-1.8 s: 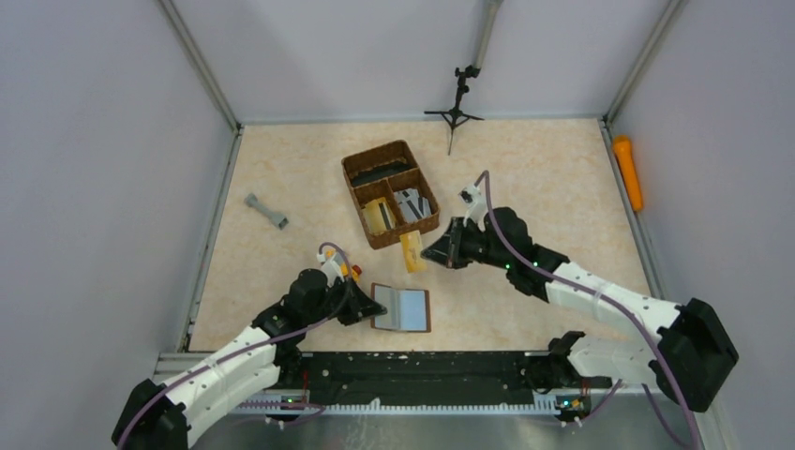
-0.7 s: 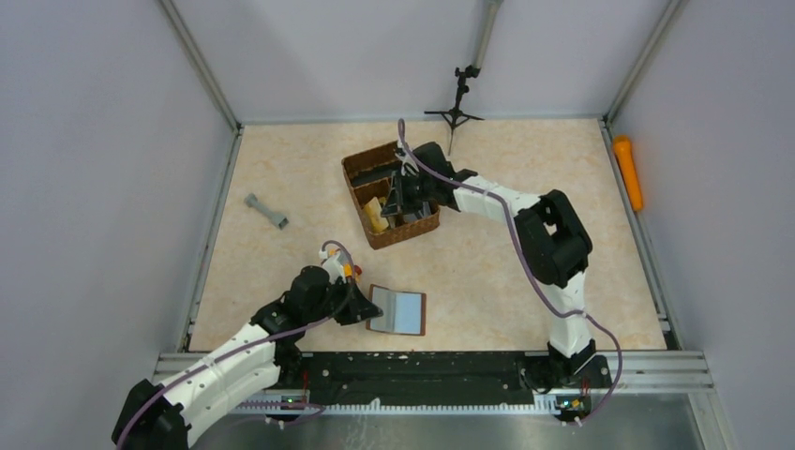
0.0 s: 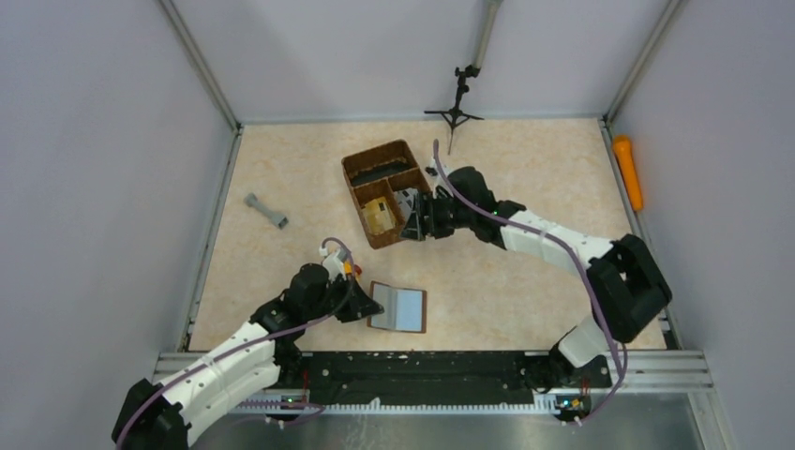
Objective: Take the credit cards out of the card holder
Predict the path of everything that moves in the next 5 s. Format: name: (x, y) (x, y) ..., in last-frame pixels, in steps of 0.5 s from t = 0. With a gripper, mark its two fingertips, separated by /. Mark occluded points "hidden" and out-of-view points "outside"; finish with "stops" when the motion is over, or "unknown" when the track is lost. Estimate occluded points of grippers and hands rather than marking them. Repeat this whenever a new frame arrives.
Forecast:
brown leather card holder: (397, 307) (408, 297) (417, 292) (425, 294) (429, 291) stops
robot's left gripper: (382, 309)/(382, 309) (394, 296)/(394, 296) (400, 292)/(400, 292) (411, 293)/(411, 293) (418, 289)/(418, 289) (418, 288)/(418, 287) (415, 288)/(415, 288) stops
robot's right gripper: (400, 236)/(416, 233) (420, 278)/(442, 267) (420, 290)/(439, 277) (412, 301)/(433, 284) (414, 301)/(427, 290) (424, 292)/(428, 289) (432, 289)/(458, 277) (437, 284)/(449, 276) (425, 294)/(430, 290) (424, 294)/(428, 292) (423, 294)/(423, 294)

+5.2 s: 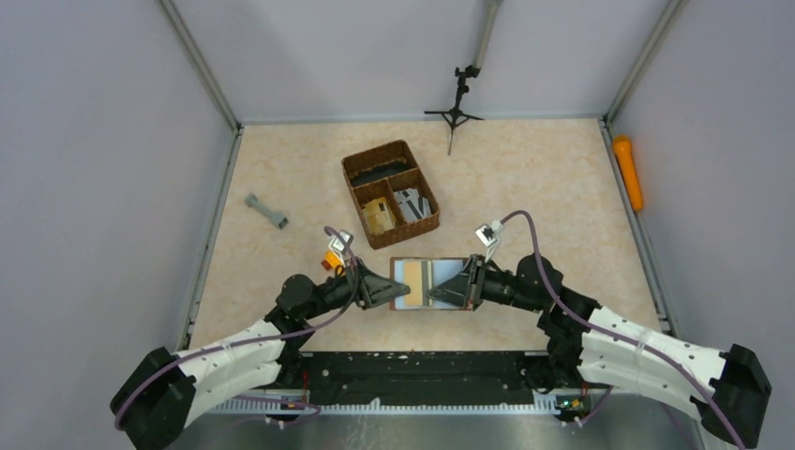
brown leather card holder: (431, 283) (423, 285) (426, 288) (420, 285) (410, 285) (403, 293) (396, 302) (393, 304) (393, 305) (393, 308) (403, 309)
gold card with black stripe: (417, 283) (418, 286) (415, 289) (420, 285) (427, 281) (422, 265) (393, 227) (383, 209) (385, 217) stops
robot's left gripper: (409, 288)/(409, 287) (400, 289)/(400, 289) (407, 295)/(407, 295) (401, 292)/(401, 292) (395, 291)/(395, 291) (389, 298)/(389, 298) (381, 305)/(381, 305) (378, 308)/(378, 308) (378, 308)/(378, 308) (375, 310)/(380, 309) (383, 309)/(396, 308)
robot's right gripper: (428, 291)/(428, 291) (431, 291)/(431, 291) (425, 296)/(425, 296) (432, 292)/(432, 292) (440, 291)/(440, 291) (434, 274)/(434, 274) (400, 231)/(400, 231) (382, 210)/(382, 210) (387, 219)/(398, 217) (424, 271)/(443, 265) (437, 307)/(449, 303)

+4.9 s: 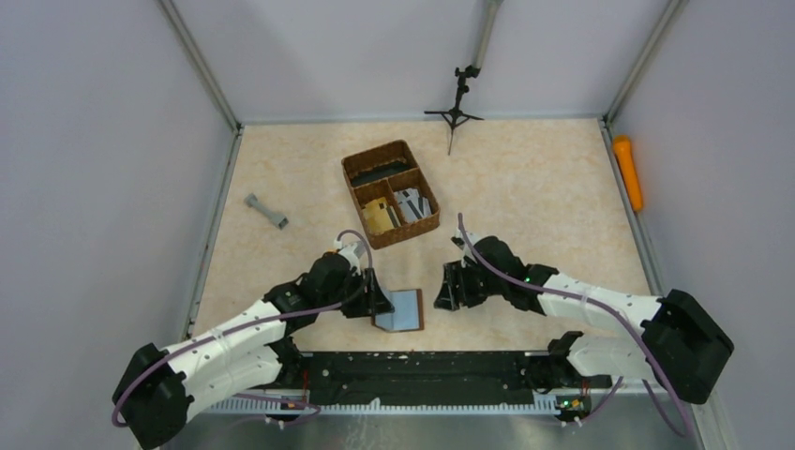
brown leather card holder: (397, 310) (424, 308) (429, 306) (433, 305) (436, 305) (444, 301) (447, 301) (444, 301) stops
robot's left gripper: (379, 310)/(393, 308) (402, 305)/(413, 302) (421, 304)/(432, 302) (419, 303)/(435, 302) (429, 299)/(446, 300) (436, 307)/(449, 308) (439, 304)/(444, 304) (437, 300)/(437, 300) (440, 299)/(440, 299) (431, 299)/(431, 299) (431, 294)/(431, 294)
robot's right gripper: (435, 304)/(449, 299) (437, 313)/(441, 312) (436, 312)/(440, 311) (448, 304)/(454, 302) (460, 294)/(468, 292) (479, 277)/(486, 276) (459, 296)/(462, 295) (454, 303)/(455, 303) (448, 304)/(448, 304) (459, 308)/(459, 308) (439, 306)/(439, 306)

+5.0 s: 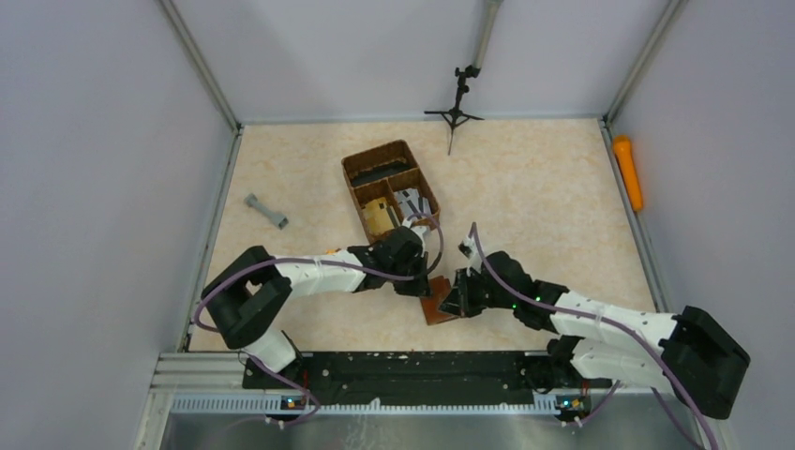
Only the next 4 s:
robot's left gripper: (431, 295)/(431, 295) (433, 295)/(433, 295) (427, 289)/(427, 289) (425, 293)/(425, 293) (358, 242)/(392, 241) (288, 230)/(324, 222) (267, 235)/(300, 226) (272, 224)/(304, 217) (271, 217)/(303, 211)
robot's right gripper: (438, 307)/(438, 307) (434, 313)/(434, 313) (432, 305)/(432, 305) (429, 312)/(429, 312) (475, 242)/(475, 242) (507, 222)/(546, 222) (540, 215)/(577, 220) stops

